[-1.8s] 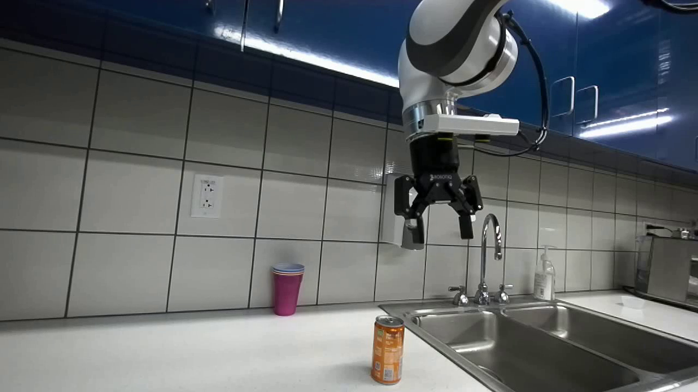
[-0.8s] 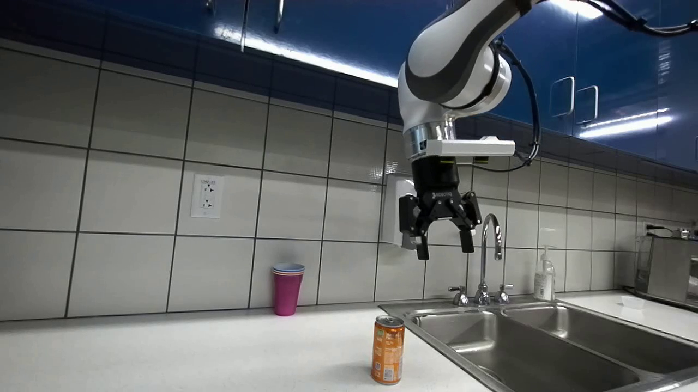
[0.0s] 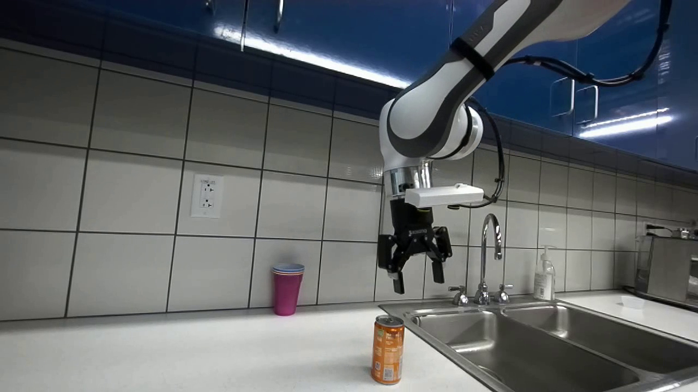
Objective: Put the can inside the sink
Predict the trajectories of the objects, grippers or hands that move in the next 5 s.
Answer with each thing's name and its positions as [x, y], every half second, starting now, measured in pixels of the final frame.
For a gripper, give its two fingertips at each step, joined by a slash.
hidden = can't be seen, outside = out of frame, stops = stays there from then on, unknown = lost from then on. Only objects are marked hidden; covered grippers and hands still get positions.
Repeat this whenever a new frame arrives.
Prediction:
orange soda can: [388, 350] [388, 350] [388, 350] [388, 350] [388, 350] [388, 350] [388, 350] [388, 350] [387, 349] [397, 341] [418, 324]
gripper: [436, 282]/[402, 292] [431, 292]/[397, 303] [424, 300]/[390, 312] [420, 307]/[386, 320] [413, 317]/[380, 331] [412, 329]/[379, 343] [405, 333]/[372, 347] [399, 340]/[375, 352] [396, 342]/[374, 352] [400, 332]/[377, 341] [421, 313]/[398, 319]

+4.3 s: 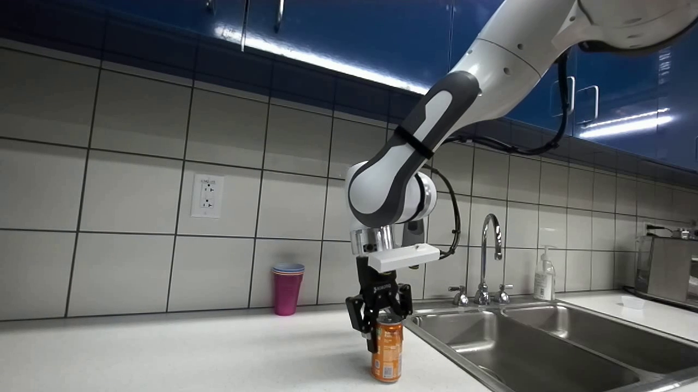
orange soda can: [387, 348] [408, 332] [429, 316] [455, 314] [485, 316] [508, 314] [520, 313] [520, 317] [511, 336] [506, 362] [508, 371]
gripper: [397, 340]/[374, 350] [408, 320]/[386, 327] [438, 310]/[414, 315] [465, 309]/[441, 314] [497, 312]/[471, 316] [522, 312]/[494, 314] [534, 310]/[507, 311] [534, 313]/[508, 314] [522, 335]/[497, 336] [520, 360]/[494, 361] [522, 373]/[497, 374]

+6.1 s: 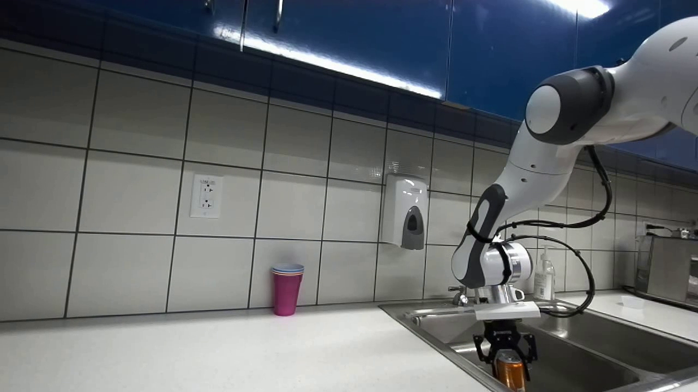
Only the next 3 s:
gripper: [526, 379]/[499, 380] [530, 376]/[493, 377] [517, 351]/[481, 352] [494, 322]/[460, 324] [477, 301]/[443, 305] [479, 297]/[444, 301] [486, 309]/[449, 315]

